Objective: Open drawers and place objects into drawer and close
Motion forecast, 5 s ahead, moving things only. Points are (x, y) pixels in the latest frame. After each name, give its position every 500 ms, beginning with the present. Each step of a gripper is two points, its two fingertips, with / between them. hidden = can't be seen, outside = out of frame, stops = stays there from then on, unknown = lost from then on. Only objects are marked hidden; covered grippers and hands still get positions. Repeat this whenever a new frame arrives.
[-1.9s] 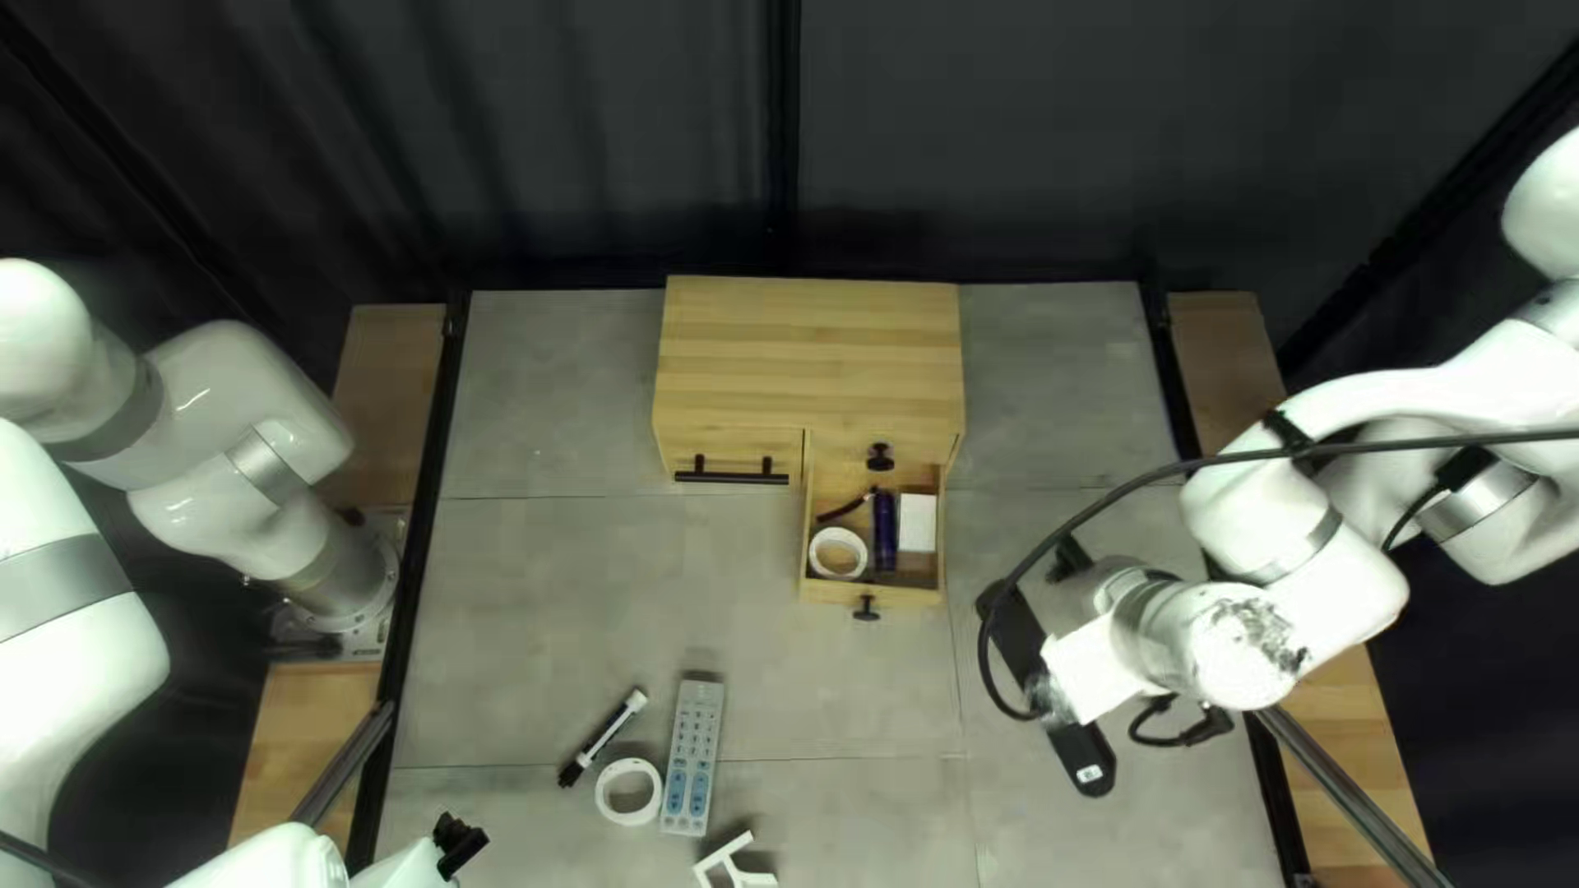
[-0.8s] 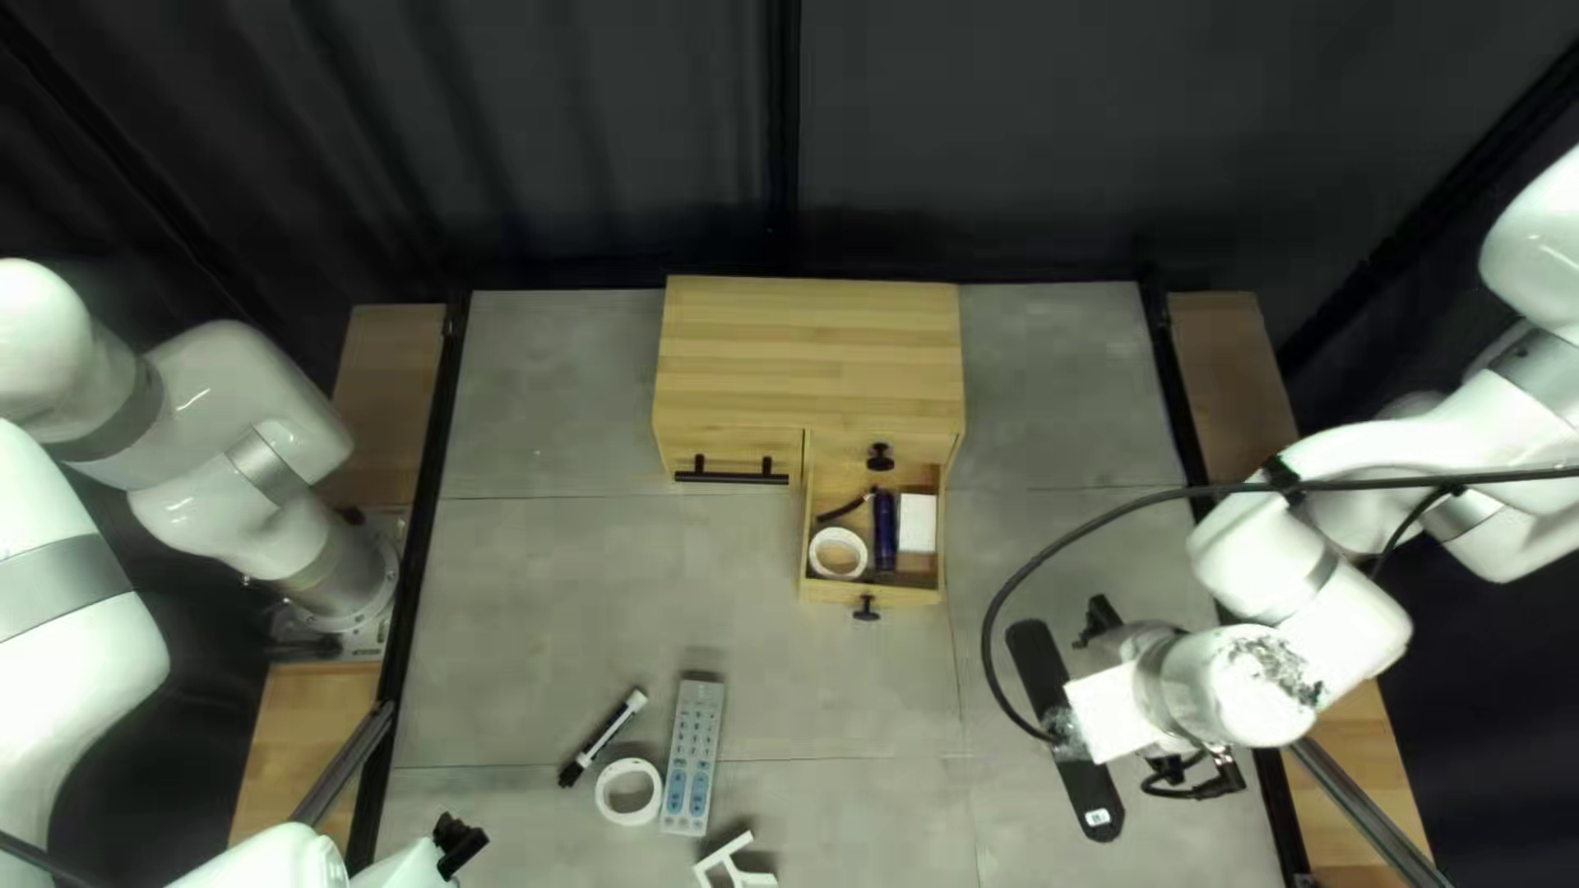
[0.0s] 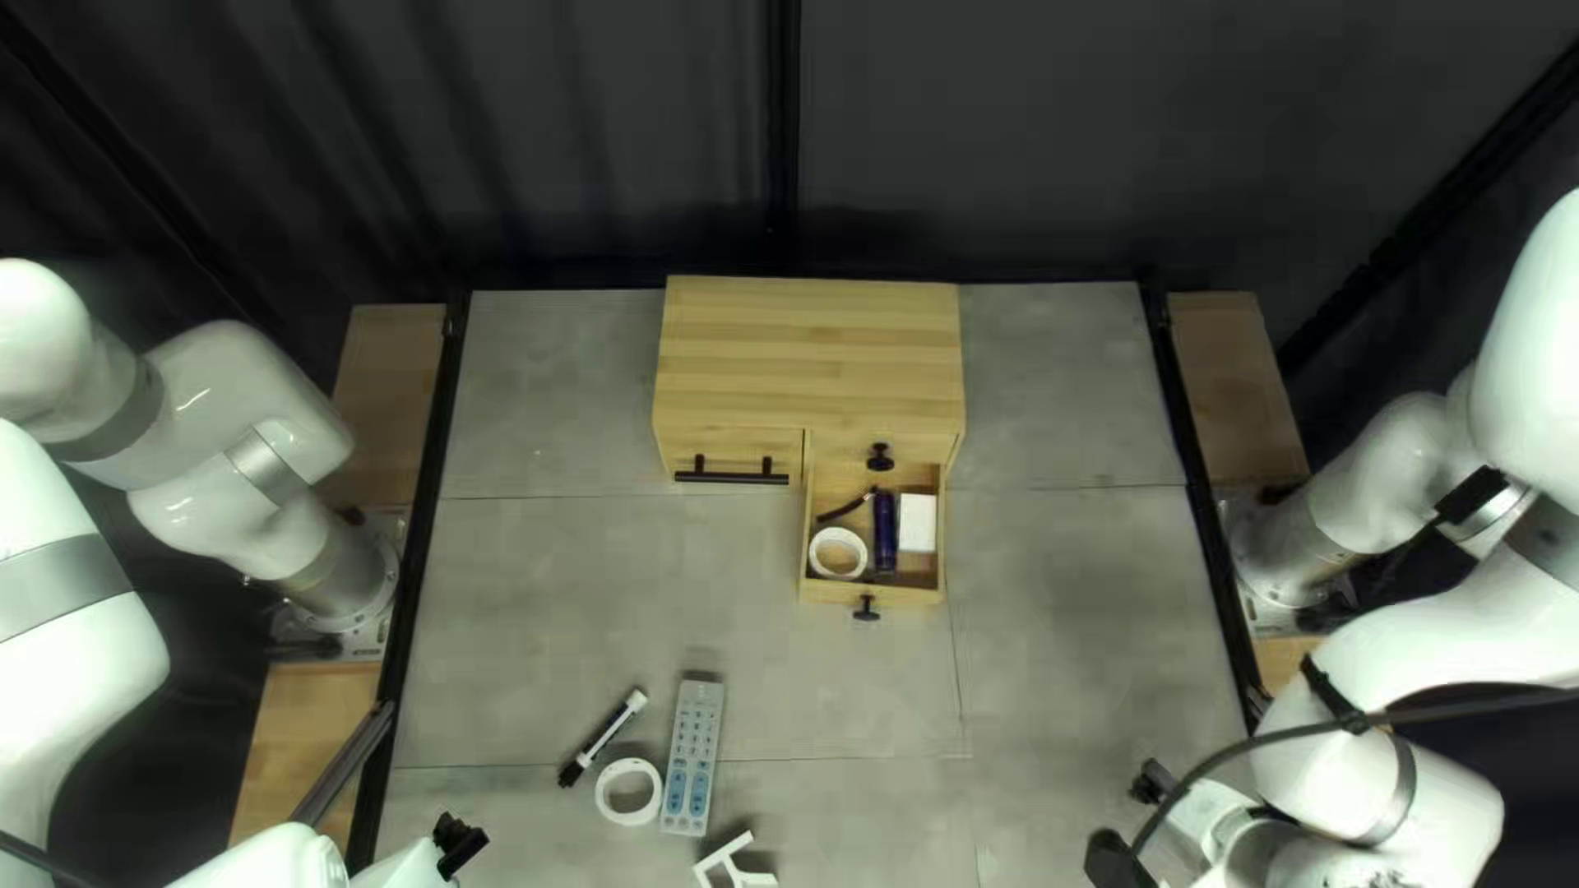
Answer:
left gripper: outside outside outside outside outside outside outside (764, 829)/(686, 886) (756, 838)/(698, 883) (748, 848)/(707, 883) (743, 761)/(704, 800)

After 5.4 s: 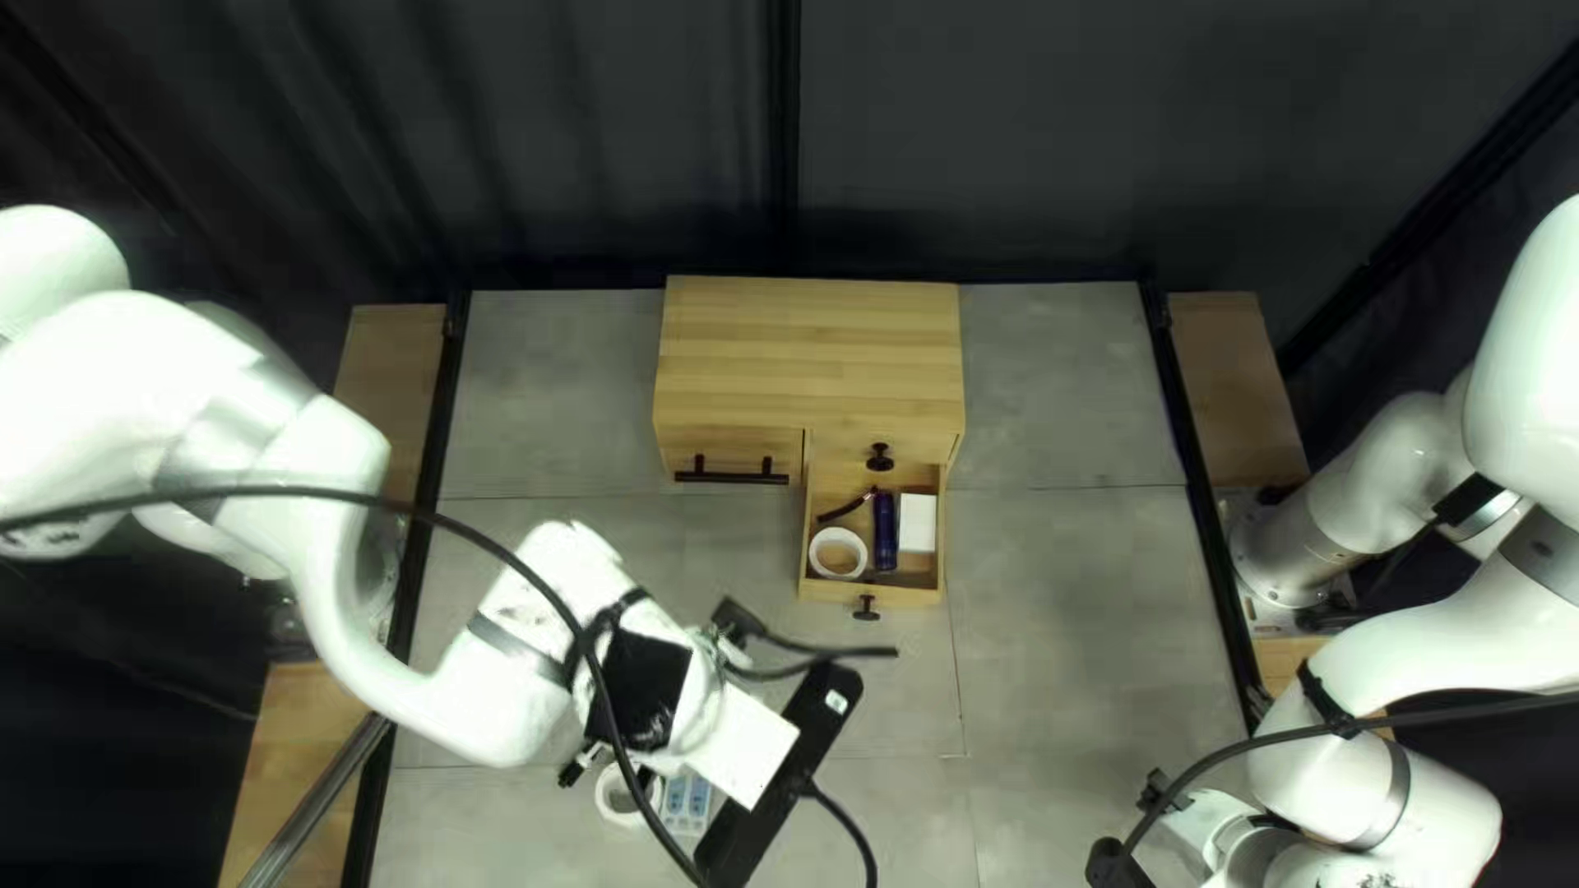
left gripper: (738, 673)/(701, 718) (760, 626)/(727, 674) (782, 579)/(754, 630) (803, 532)/(781, 586) (818, 522)/(797, 576) (761, 564)/(734, 617) (674, 580)/(649, 632) (630, 578)/(610, 629) (621, 606)/(600, 662) (611, 575)/(575, 714) (584, 648)/(577, 803)

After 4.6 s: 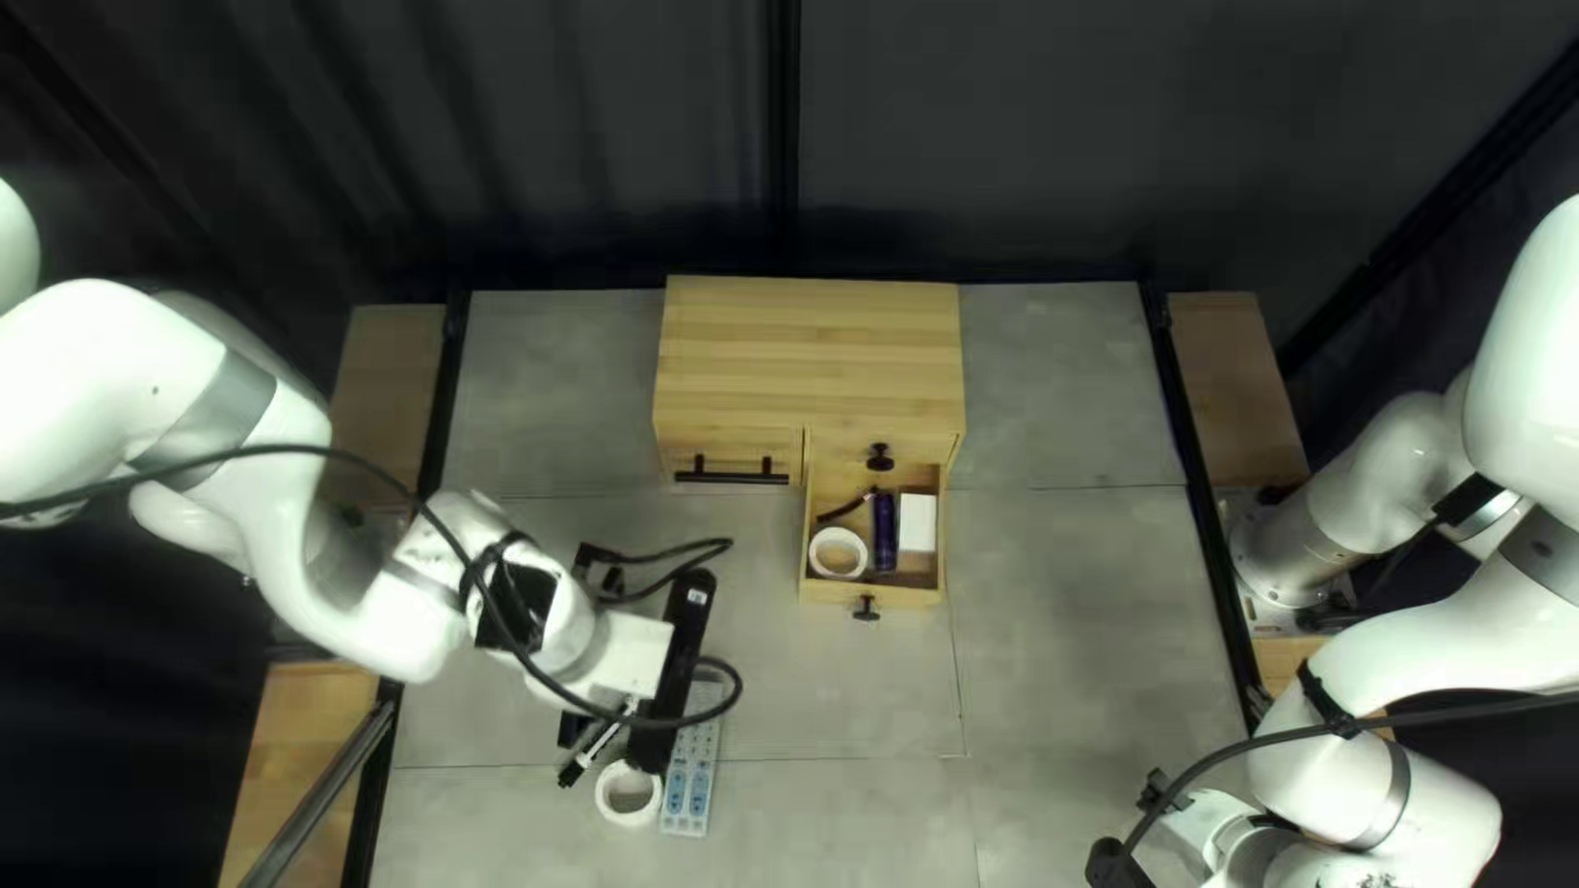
left gripper: (604, 592)/(570, 740) (576, 670)/(579, 828) (555, 705)/(565, 866) (552, 704)/(571, 860) (559, 713)/(580, 835) (581, 738)/(593, 784) (575, 725)/(585, 749) (565, 648)/(575, 672) (627, 622)/(631, 647) (688, 603)/(688, 628) (750, 595)/(743, 620)

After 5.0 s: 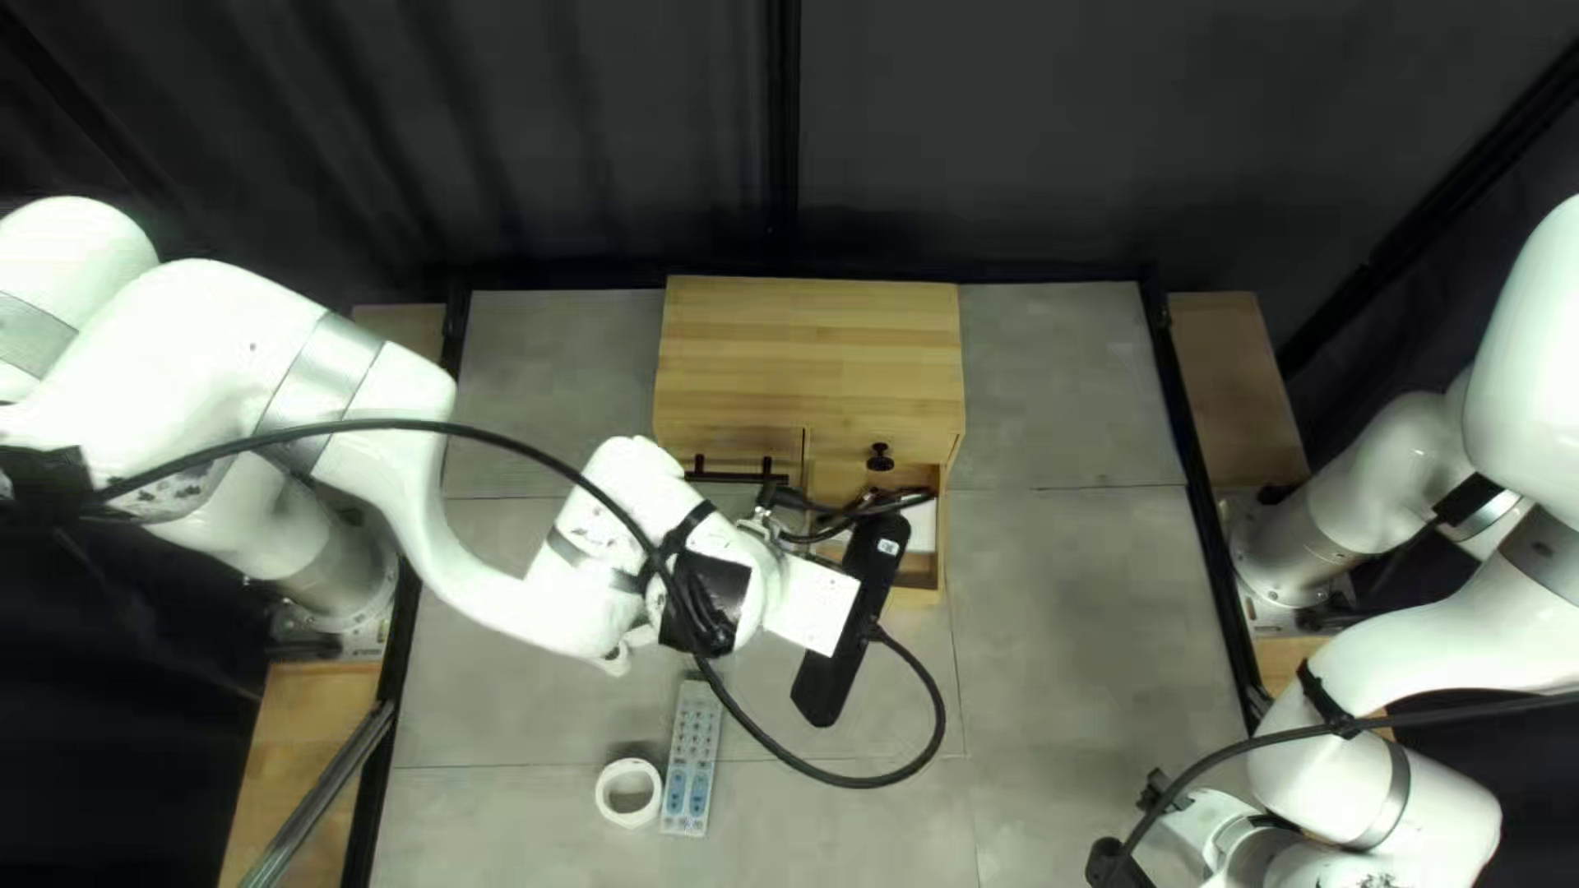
left gripper: (755, 594)/(747, 619) (777, 567)/(765, 588) (799, 539)/(783, 557) (807, 554)/(761, 602) (805, 598)/(703, 701) (792, 678)/(688, 777) (792, 678)/(688, 777) (792, 678)/(688, 777) (792, 678)/(688, 777) (792, 678)/(688, 777) (832, 714)/(698, 798)
right gripper: (1145, 797)/(1229, 886) (1145, 797)/(1229, 886) (1145, 797)/(1229, 886) (1145, 797)/(1229, 886) (1145, 797)/(1229, 886) (1143, 781)/(1225, 876) (1137, 738)/(1216, 851) (1092, 540)/(1163, 658) (1076, 296)/(1110, 414) (1085, 197)/(1100, 314) (1088, 187)/(1100, 303)

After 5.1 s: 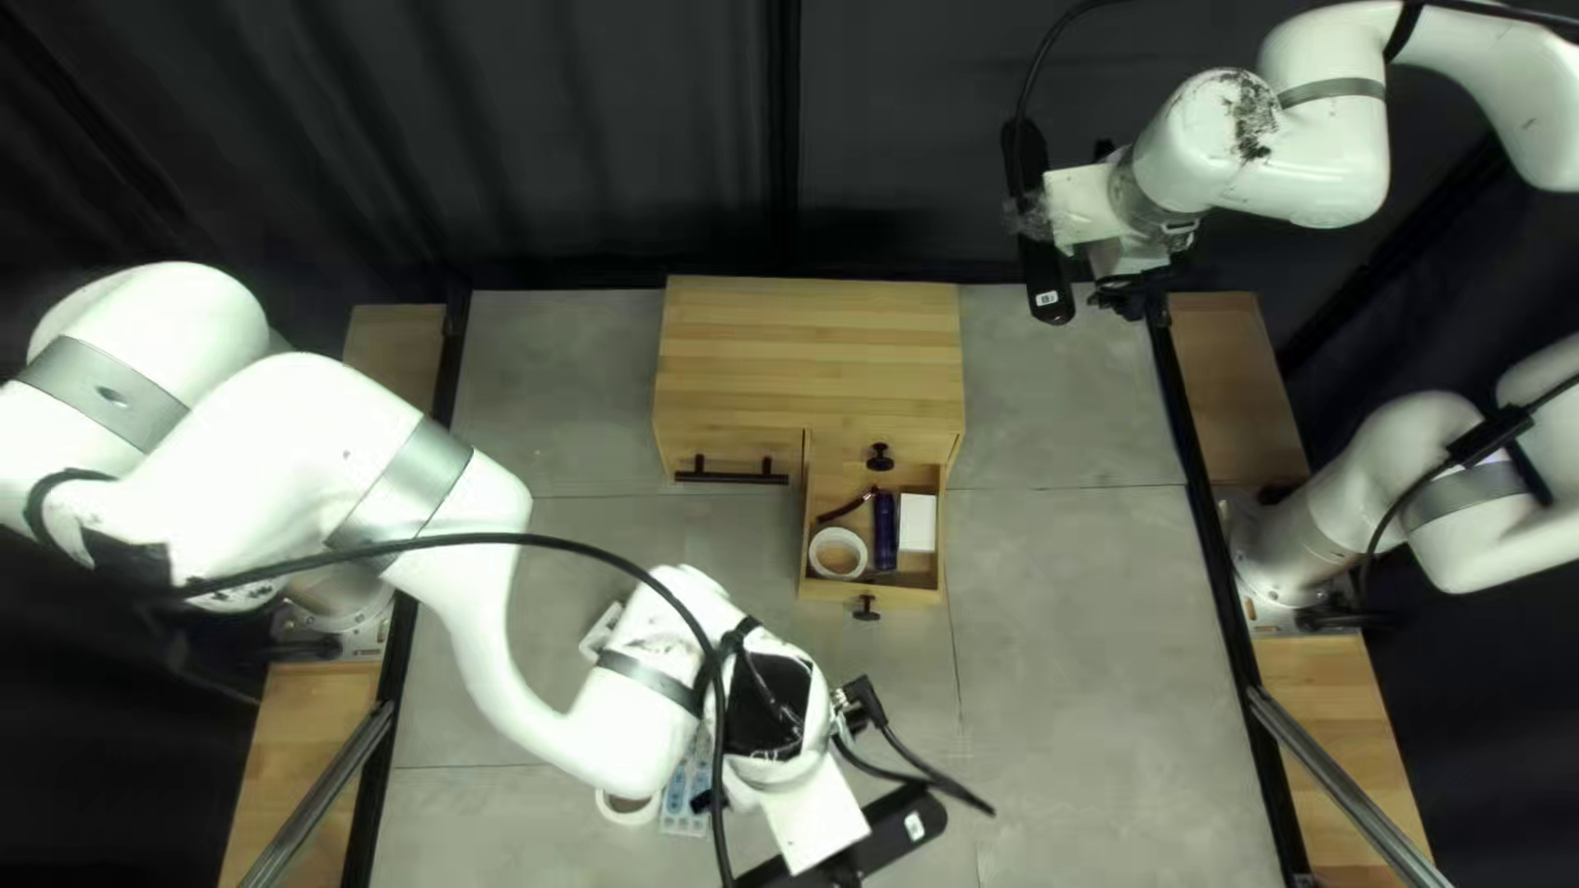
left gripper: (844, 725)/(701, 804) (863, 737)/(703, 802) (864, 868)/(738, 886) outside outside outside outside outside outside outside outside

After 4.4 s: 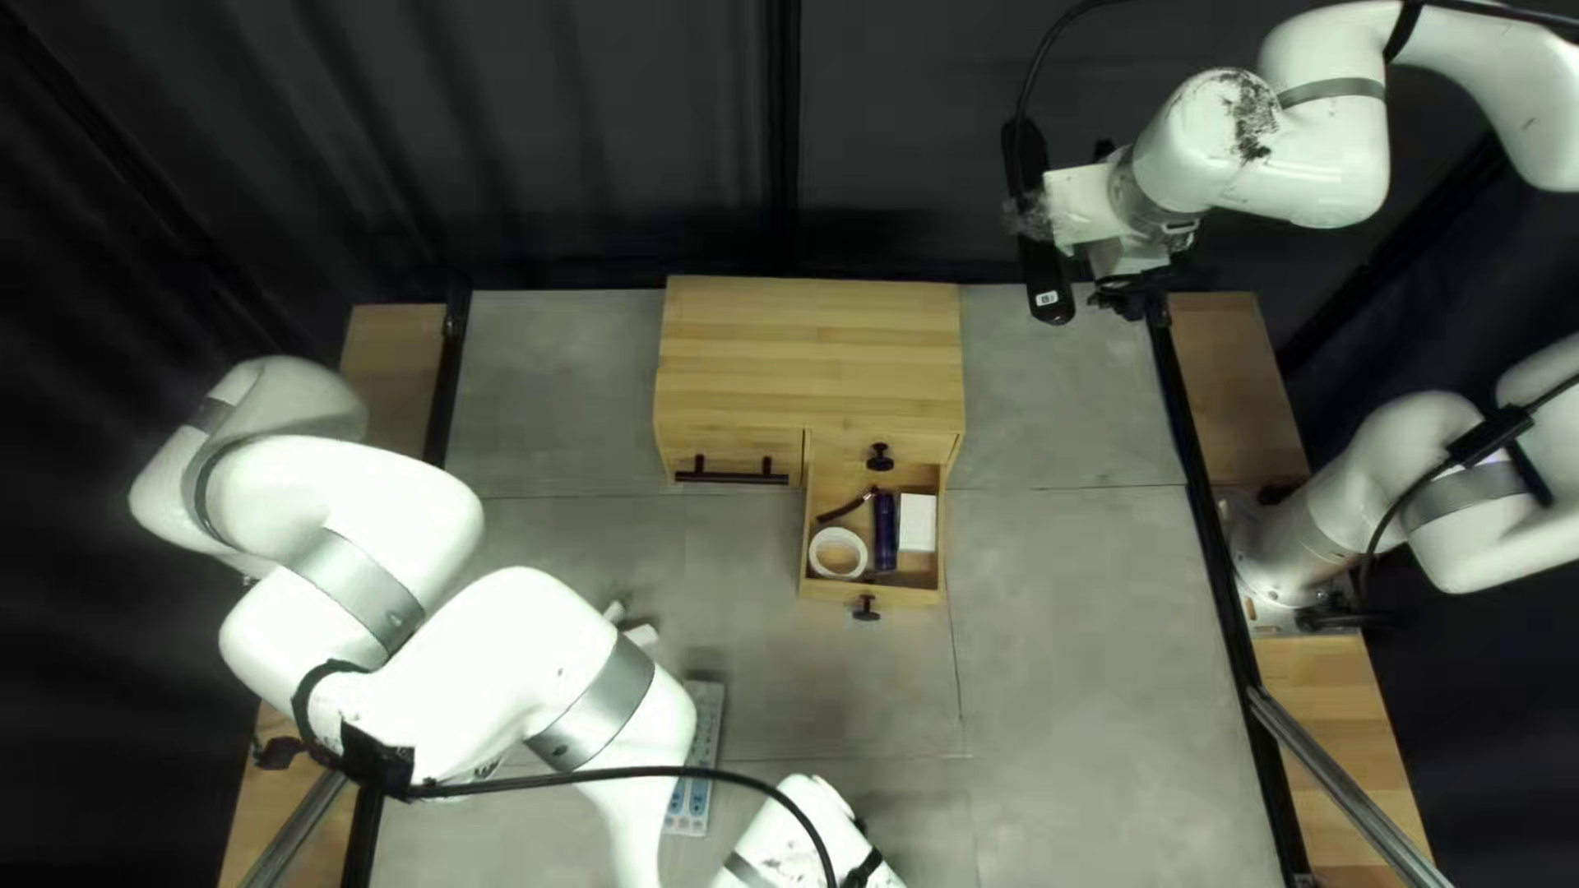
black and white marker: hidden hidden hidden hidden hidden (844, 573) (853, 563) (869, 552) (881, 545) hidden (881, 545)
left gripper: outside outside outside (861, 685)/(837, 685) (857, 612)/(832, 615) (856, 564)/(831, 569) (863, 553)/(838, 561) (896, 528)/(823, 547) (917, 511)/(801, 541) (898, 535)/(762, 570) (868, 587)/(725, 624)

